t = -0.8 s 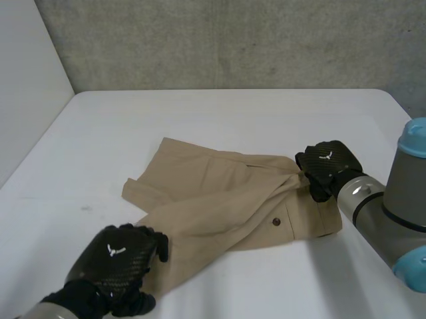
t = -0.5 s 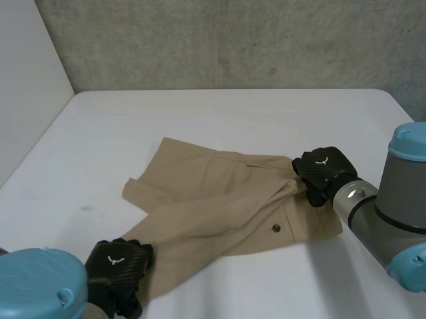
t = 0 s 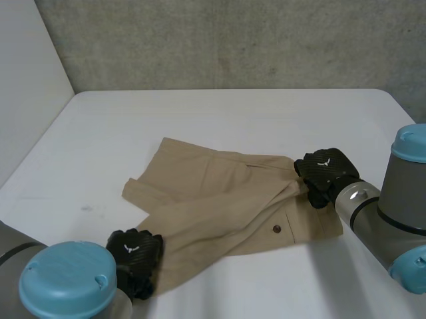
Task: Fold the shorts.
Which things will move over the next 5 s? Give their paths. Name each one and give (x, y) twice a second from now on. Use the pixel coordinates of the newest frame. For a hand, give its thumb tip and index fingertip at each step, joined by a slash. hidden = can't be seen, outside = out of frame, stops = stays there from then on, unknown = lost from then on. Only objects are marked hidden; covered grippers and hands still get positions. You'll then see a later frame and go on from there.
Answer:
khaki shorts: (220, 209) (218, 210) (221, 206) (224, 202) (223, 203) (220, 206) (213, 212) (215, 208) (219, 204) (223, 199) (219, 200)
left black-gloved robot hand: (148, 288)/(158, 260) (138, 269)/(146, 230) (124, 250)/(132, 221) (110, 231)/(117, 211) (113, 234)/(121, 218) (120, 240)/(127, 228) (131, 254)/(136, 242) (158, 307)/(170, 281) (146, 262)/(156, 239) (135, 217)/(142, 197) (118, 195)/(123, 180)
right black-gloved robot hand: (311, 196)/(301, 177) (310, 194)/(300, 175) (314, 197)/(303, 178) (317, 199)/(306, 181) (319, 202)/(308, 184) (320, 205)/(308, 185) (319, 201)/(308, 182) (318, 190)/(310, 172) (316, 191)/(308, 173) (314, 192)/(306, 174) (322, 204)/(309, 185)

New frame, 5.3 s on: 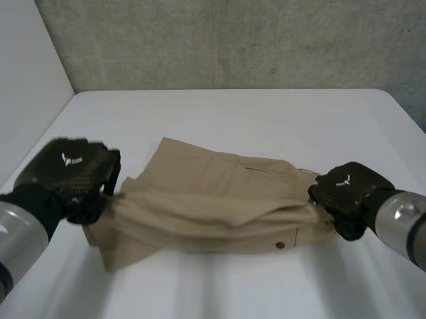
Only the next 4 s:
khaki shorts: (210, 206) (214, 196) (230, 176) (230, 179) (230, 179) (260, 183) (259, 185) (243, 189) (240, 198)
left black-gloved robot hand: (102, 203)/(109, 193) (142, 144)/(148, 135) (163, 124)/(170, 102) (157, 123)/(172, 61) (150, 210)/(167, 142) (148, 220)/(164, 152) (145, 221)/(162, 152) (172, 218)/(184, 155) (219, 212)/(223, 158)
right black-gloved robot hand: (335, 222)/(314, 201) (330, 191)/(319, 171) (318, 152)/(312, 126) (335, 132)/(333, 70) (324, 216)/(314, 179) (363, 192)/(358, 172) (288, 184)/(276, 167) (237, 195)/(220, 166) (272, 203)/(254, 156)

